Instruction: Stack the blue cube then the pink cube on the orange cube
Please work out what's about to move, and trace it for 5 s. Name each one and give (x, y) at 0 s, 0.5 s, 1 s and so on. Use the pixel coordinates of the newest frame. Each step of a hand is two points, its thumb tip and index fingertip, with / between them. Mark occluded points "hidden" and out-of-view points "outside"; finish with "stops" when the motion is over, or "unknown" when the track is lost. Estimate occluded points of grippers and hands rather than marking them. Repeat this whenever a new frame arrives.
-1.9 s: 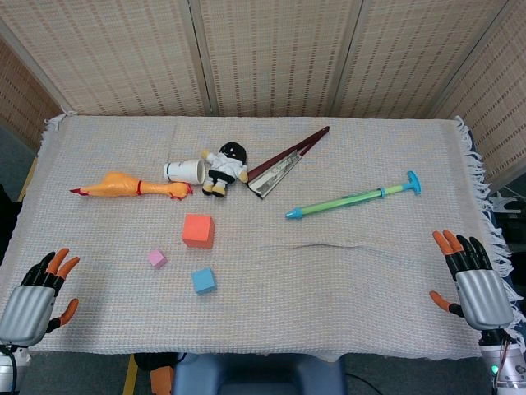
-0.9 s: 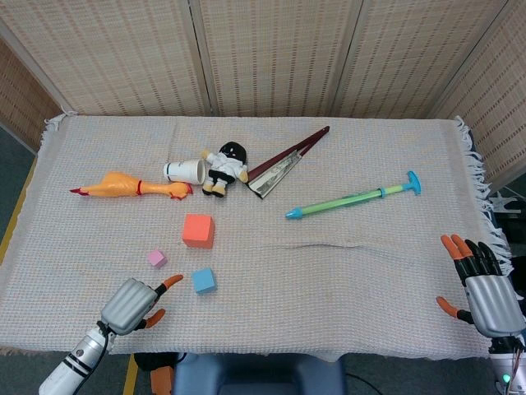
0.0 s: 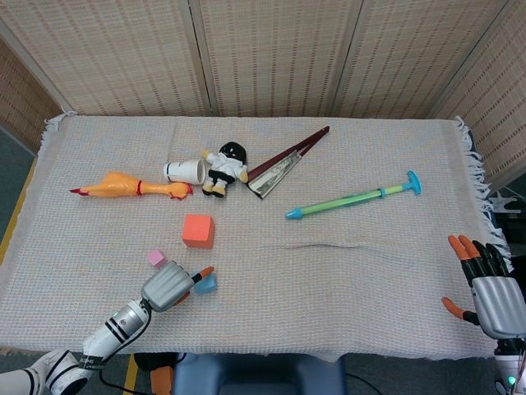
blue cube: (204, 281) (205, 282) (198, 275) (180, 252) (177, 227) (196, 224) stops
left robot hand: (189, 293)/(213, 268) (195, 293)/(214, 274) (189, 285)/(204, 262) (173, 262)/(183, 236) (174, 239)/(178, 212) (188, 231)/(196, 208) (193, 233)/(202, 209) stops

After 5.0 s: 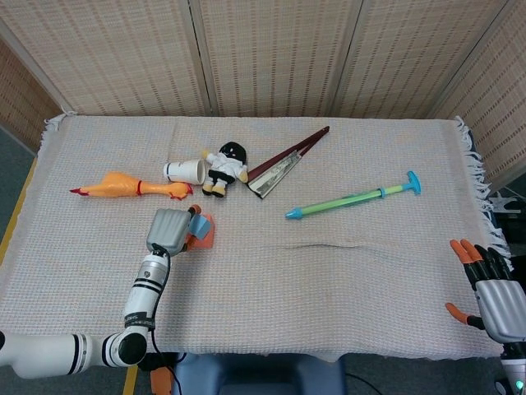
left robot hand: (193, 235)/(200, 210) (191, 234)/(197, 208) (192, 234)/(201, 199) (189, 238)/(198, 200) (177, 260)/(186, 226) (156, 284)/(164, 253) (153, 279)/(161, 248) (154, 271)/(164, 246) (158, 268)/(167, 248) (155, 266)/(163, 247) (152, 266)/(159, 248)

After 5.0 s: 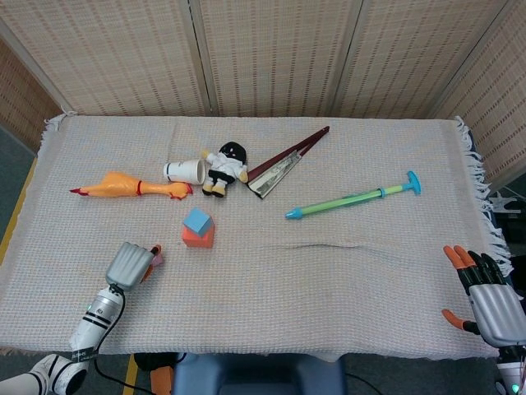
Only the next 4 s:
pink cube: (155, 258) (152, 255) (152, 237) (179, 225) (195, 219) (199, 215) stops
left robot hand: (152, 266)/(159, 248) (151, 264)/(159, 246) (150, 246)/(159, 230) (177, 234)/(188, 220) (192, 227)/(205, 214) (197, 224)/(211, 210) (197, 223)/(211, 208) (196, 227)/(212, 204) (191, 236)/(207, 207)

